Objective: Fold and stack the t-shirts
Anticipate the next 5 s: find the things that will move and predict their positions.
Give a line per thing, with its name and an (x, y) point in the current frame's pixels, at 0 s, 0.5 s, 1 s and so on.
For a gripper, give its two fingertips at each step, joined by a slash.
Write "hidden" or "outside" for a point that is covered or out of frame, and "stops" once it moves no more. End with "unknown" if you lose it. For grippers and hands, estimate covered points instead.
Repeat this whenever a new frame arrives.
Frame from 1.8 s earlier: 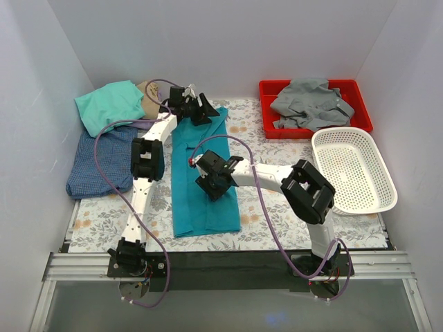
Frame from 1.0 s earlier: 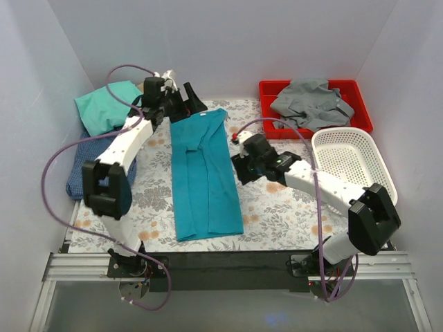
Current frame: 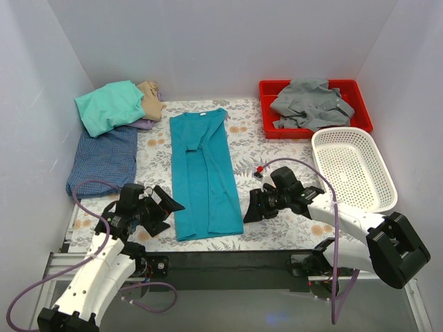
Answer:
teal t-shirt: (204, 176) (204, 176) (204, 176) (204, 176) (203, 174) (201, 163) (201, 155) (199, 152) stops
robot's left gripper: (170, 225)/(184, 207) (170, 234)/(184, 214) (174, 235)/(186, 220) (182, 231)/(185, 228) (184, 221)/(185, 220) (184, 198)/(185, 197) (178, 174)/(179, 173) (176, 163)/(181, 158) (172, 148)/(178, 142) (179, 165)/(188, 159) (184, 162)/(186, 162)
robot's right gripper: (244, 220)/(252, 218) (241, 227)/(249, 225) (236, 223)/(245, 221) (235, 226)/(238, 226) (234, 223)/(234, 223) (223, 191)/(223, 191) (223, 170)/(223, 170) (222, 151)/(226, 151) (221, 156)/(225, 155) (217, 167)/(222, 165) (218, 167)/(222, 165)

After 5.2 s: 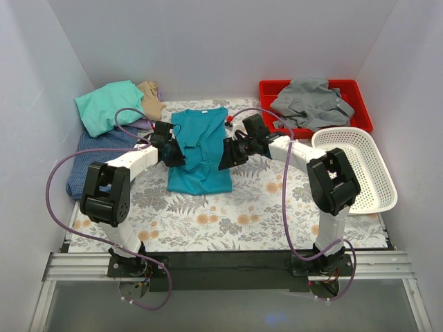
robot's left gripper: (183, 163)/(185, 162) (174, 161)/(176, 160) (166, 161)/(170, 158) (163, 154)/(171, 149) (164, 153)/(172, 149) (165, 154)/(173, 150) (169, 160)/(171, 159) (165, 160)/(172, 156) (162, 175)/(174, 166) (167, 188)/(180, 176) (172, 185)/(183, 174)
robot's right gripper: (218, 168)/(223, 167) (220, 171)/(224, 169) (220, 176)/(224, 175) (215, 167)/(219, 166) (217, 165)/(222, 163) (221, 163)/(221, 163) (232, 161)/(232, 161) (232, 157)/(235, 155) (231, 173)/(235, 172) (229, 181)/(233, 180) (224, 181)/(231, 181)

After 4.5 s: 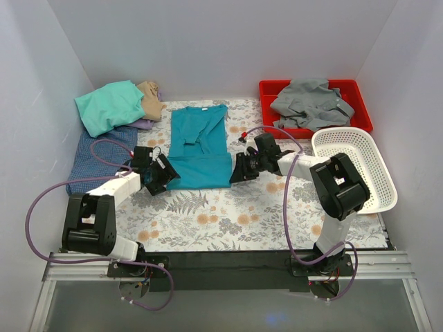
teal t-shirt: (199, 149) (200, 149) (200, 149) (209, 162) (217, 172) (217, 163) (217, 154) (217, 151) (217, 151) (216, 147) (216, 142)
robot's left gripper: (166, 188)/(180, 177) (172, 185)/(183, 174) (179, 186)/(181, 185) (182, 192)/(183, 191) (187, 189)/(189, 188) (193, 158)/(194, 157) (198, 138)/(202, 135) (177, 120)/(183, 115) (207, 135)/(211, 131) (206, 136)/(211, 132) (193, 130)/(198, 126)
robot's right gripper: (230, 181)/(233, 181) (224, 181)/(231, 181) (227, 182)/(227, 182) (235, 202)/(235, 202) (235, 196)/(235, 196) (238, 161)/(238, 161) (237, 141)/(241, 141) (245, 120)/(254, 118) (228, 136)/(235, 135) (229, 143)/(236, 142) (233, 138)/(240, 136)

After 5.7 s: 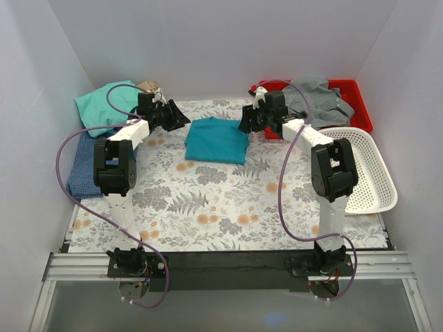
teal t-shirt: (217, 141) (217, 141) (215, 143) (213, 152) (219, 168) (219, 168) (219, 169) (219, 169) (219, 169) (218, 165) (218, 164)
robot's left gripper: (185, 125)/(190, 122) (185, 137)/(190, 133) (187, 140)/(193, 136) (190, 146)/(196, 142) (187, 163)/(193, 158) (185, 151)/(191, 147) (197, 142)/(202, 138) (205, 142)/(209, 139) (204, 153)/(209, 149) (198, 150)/(203, 147) (183, 146)/(199, 139)
robot's right gripper: (239, 128)/(248, 125) (238, 140)/(248, 138) (239, 147)/(239, 147) (233, 158)/(233, 158) (239, 172)/(247, 175) (249, 160)/(265, 160) (251, 157)/(257, 157) (246, 144)/(249, 143) (243, 161)/(246, 161) (245, 157)/(258, 155) (243, 150)/(260, 146)

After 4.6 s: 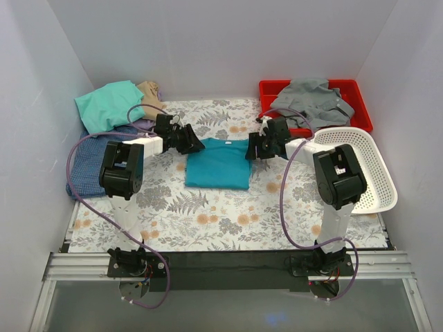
teal t-shirt: (218, 164) (218, 164) (218, 164) (230, 164) (239, 166) (241, 163) (230, 145) (186, 104) (139, 92) (127, 102) (127, 102)
robot's left gripper: (199, 150)/(204, 147) (184, 142)/(199, 136) (180, 167)/(196, 158) (202, 172)/(213, 165) (219, 173)/(221, 169) (223, 170)/(224, 169) (219, 133)/(220, 133) (169, 87)/(171, 87) (118, 83)/(121, 83) (82, 100)/(102, 96) (157, 92)/(177, 88)
robot's right gripper: (246, 157)/(257, 156) (243, 148)/(259, 144) (245, 164)/(261, 160) (246, 167)/(261, 164) (250, 173)/(267, 170) (252, 169)/(268, 166) (252, 168)/(269, 164) (250, 174)/(265, 171) (242, 174)/(255, 171) (241, 174)/(253, 172) (244, 172)/(259, 168)

